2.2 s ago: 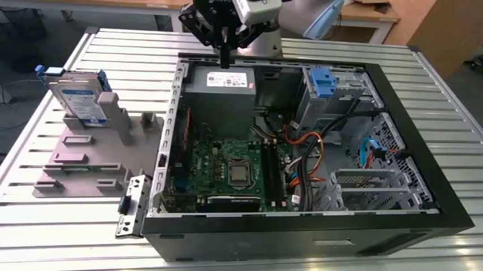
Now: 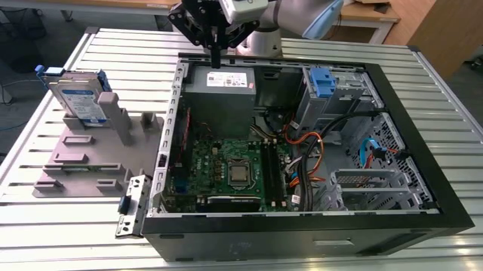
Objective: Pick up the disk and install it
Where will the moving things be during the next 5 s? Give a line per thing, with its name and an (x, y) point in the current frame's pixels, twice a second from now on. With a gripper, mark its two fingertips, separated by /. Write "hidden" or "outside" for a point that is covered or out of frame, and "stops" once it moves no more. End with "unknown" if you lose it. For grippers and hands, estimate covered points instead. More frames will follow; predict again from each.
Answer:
black robot gripper: (214, 68)/(218, 68) (211, 68)/(215, 68) (210, 68)/(214, 68) (209, 68)/(214, 68) (206, 68)/(211, 68) (202, 68)/(207, 68) (198, 68)/(203, 68) (195, 68)/(199, 68) (191, 67)/(195, 67) (186, 67)/(190, 67) (181, 67)/(186, 67)

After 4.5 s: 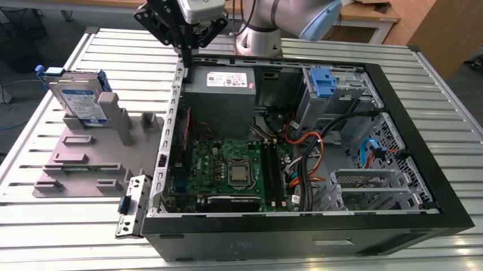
black robot gripper: (186, 67)/(190, 67) (181, 67)/(186, 67) (177, 67)/(182, 67) (173, 67)/(177, 67) (169, 67)/(173, 67) (164, 67)/(169, 67) (160, 67)/(165, 67) (158, 67)/(163, 67) (158, 67)/(163, 67) (156, 67)/(160, 67) (153, 67)/(158, 67)

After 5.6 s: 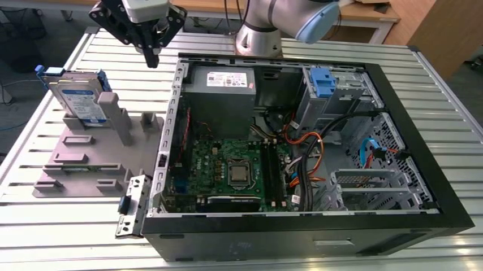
black robot gripper: (151, 67)/(155, 67) (150, 67)/(155, 67) (150, 67)/(155, 67) (148, 67)/(153, 67) (144, 67)/(149, 67) (138, 67)/(143, 67) (132, 67)/(136, 67) (125, 67)/(130, 67) (118, 67)/(123, 67) (111, 67)/(115, 67) (104, 68)/(109, 68)

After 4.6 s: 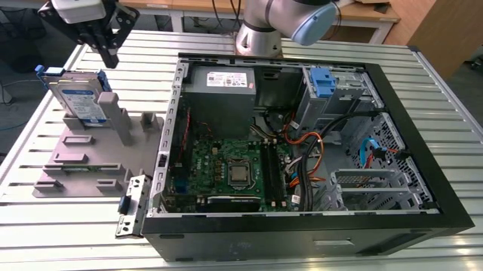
black robot gripper: (109, 67)/(114, 67) (103, 68)/(107, 68) (98, 68)/(102, 68) (95, 68)/(100, 68) (94, 68)/(98, 68) (93, 68)/(97, 68) (92, 68)/(96, 68) (89, 67)/(93, 67) (84, 67)/(89, 67) (80, 66)/(84, 66) (76, 66)/(80, 66)

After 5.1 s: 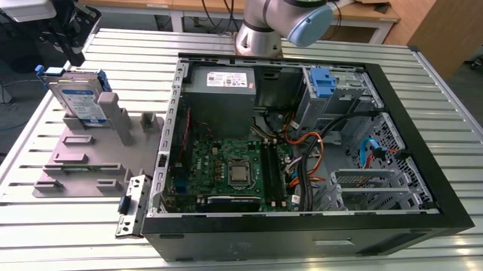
black robot gripper: (75, 66)/(79, 66) (70, 65)/(75, 65) (68, 64)/(73, 64) (67, 64)/(71, 64) (66, 65)/(70, 65) (65, 65)/(69, 65) stops

